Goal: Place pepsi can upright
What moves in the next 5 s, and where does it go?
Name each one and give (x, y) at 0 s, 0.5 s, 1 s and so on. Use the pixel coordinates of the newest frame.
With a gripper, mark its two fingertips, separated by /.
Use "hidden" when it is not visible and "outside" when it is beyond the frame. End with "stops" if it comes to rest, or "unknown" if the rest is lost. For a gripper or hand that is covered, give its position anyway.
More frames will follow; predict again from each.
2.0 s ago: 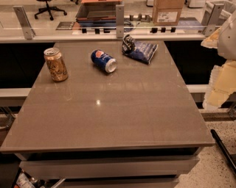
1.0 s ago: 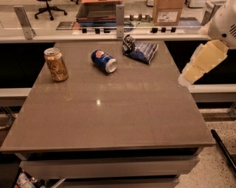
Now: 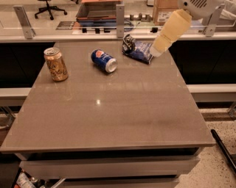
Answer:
robot gripper: (154, 54)/(176, 13) (147, 46)/(166, 8) (134, 43)/(153, 10) (121, 46)/(142, 16) (108, 49)/(130, 21) (109, 53)/(138, 27) (106, 53)/(137, 29) (101, 53)/(134, 31) (98, 55)/(135, 36) (94, 55)/(132, 40) (90, 57)/(128, 45)

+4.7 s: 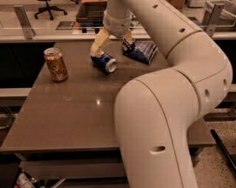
blue pepsi can: (104, 61) (104, 61) (104, 61) (104, 61) (104, 61) (104, 61) (104, 60) (103, 60) (105, 59) (108, 58) (111, 57)
robot gripper: (93, 55)/(131, 42) (89, 57)/(126, 47) (86, 61)/(121, 49) (86, 63)/(120, 51) (88, 65)/(120, 52) (93, 65)/(114, 54) (95, 64)/(111, 54) (94, 64)/(110, 54) (96, 63)/(112, 54) (98, 62)/(115, 53) (101, 61)/(119, 53)

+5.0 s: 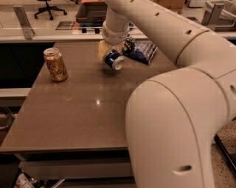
blue pepsi can: (111, 57) (114, 54) (116, 46) (117, 40) (114, 37) (111, 35) (107, 37) (106, 40) (105, 43) (105, 48) (105, 50)
robot gripper: (101, 61)/(119, 53) (103, 57)/(121, 49) (105, 49)/(122, 41) (106, 43)/(122, 35) (104, 41)/(119, 32) (102, 39)/(116, 29) (97, 40)/(111, 29) (96, 43)/(109, 30) (95, 47)/(108, 33) (96, 50)/(108, 38) (96, 53)/(109, 41)

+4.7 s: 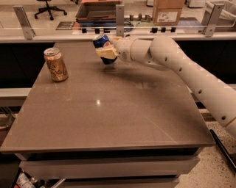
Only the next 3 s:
robot gripper: (96, 52)/(108, 39) (96, 53)/(109, 42) (96, 54)/(110, 43) (96, 54)/(110, 43) (96, 54)/(110, 43) (94, 59)/(114, 41) (92, 64)/(117, 39)

